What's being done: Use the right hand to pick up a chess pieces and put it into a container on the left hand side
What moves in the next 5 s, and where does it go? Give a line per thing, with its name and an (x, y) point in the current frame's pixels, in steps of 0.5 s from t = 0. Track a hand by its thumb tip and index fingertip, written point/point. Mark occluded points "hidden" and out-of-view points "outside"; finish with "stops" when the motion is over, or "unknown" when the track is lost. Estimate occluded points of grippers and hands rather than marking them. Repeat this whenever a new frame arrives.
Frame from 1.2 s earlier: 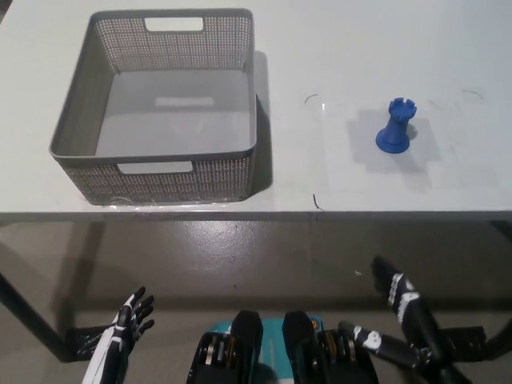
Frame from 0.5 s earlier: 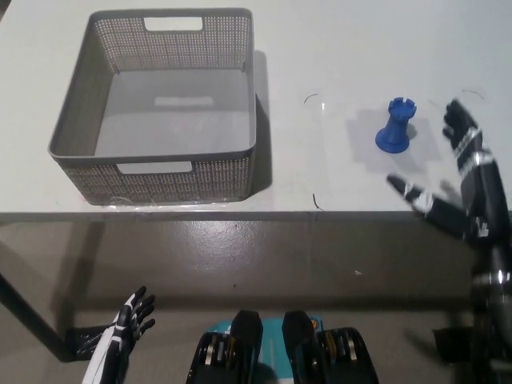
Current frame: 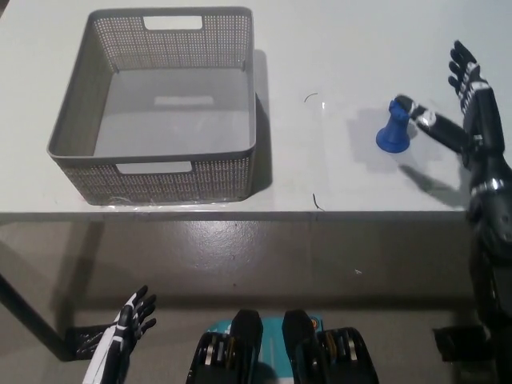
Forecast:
blue chess rook: (397, 126) (397, 126) (397, 126) (397, 126) (402, 127) (415, 134) (397, 72) (312, 52) (212, 46) (181, 84) (194, 115)
left robot hand: (127, 306)/(146, 287) (127, 305)/(146, 286) (127, 305)/(146, 285) (127, 304)/(146, 284) (128, 302)/(146, 282) (128, 301)/(146, 281) (127, 300)/(144, 280) (127, 308)/(144, 288) (127, 319)/(145, 299) (130, 316)/(147, 294) (134, 314)/(152, 293)
right robot hand: (398, 98)/(457, 42) (376, 95)/(428, 53) (357, 120)/(405, 83) (362, 121)/(406, 85) (390, 108)/(411, 90) (412, 98)/(418, 87) (392, 41)/(399, 22) (301, 18)/(305, 4) (194, 6)/(194, 0) (158, 36)/(154, 23) (175, 67)/(176, 50)

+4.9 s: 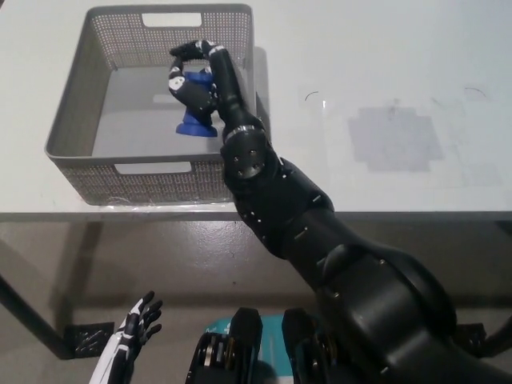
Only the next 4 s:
blue chess rook: (198, 105) (180, 157) (158, 167) stops
left robot hand: (134, 314)/(152, 293) (136, 314)/(154, 292) (138, 314)/(157, 292) (137, 314)/(155, 292) (134, 312)/(152, 291) (127, 304)/(146, 282) (118, 287)/(138, 264) (115, 282)/(134, 259) (114, 279)/(134, 257)
right robot hand: (178, 60)/(171, 52) (162, 94)/(197, 42) (153, 95)/(194, 40) (173, 7)/(238, 0) (267, 31)/(342, 0) (353, 129)/(415, 54) (355, 255)/(404, 189) (352, 313)/(388, 249) (344, 325)/(378, 262)

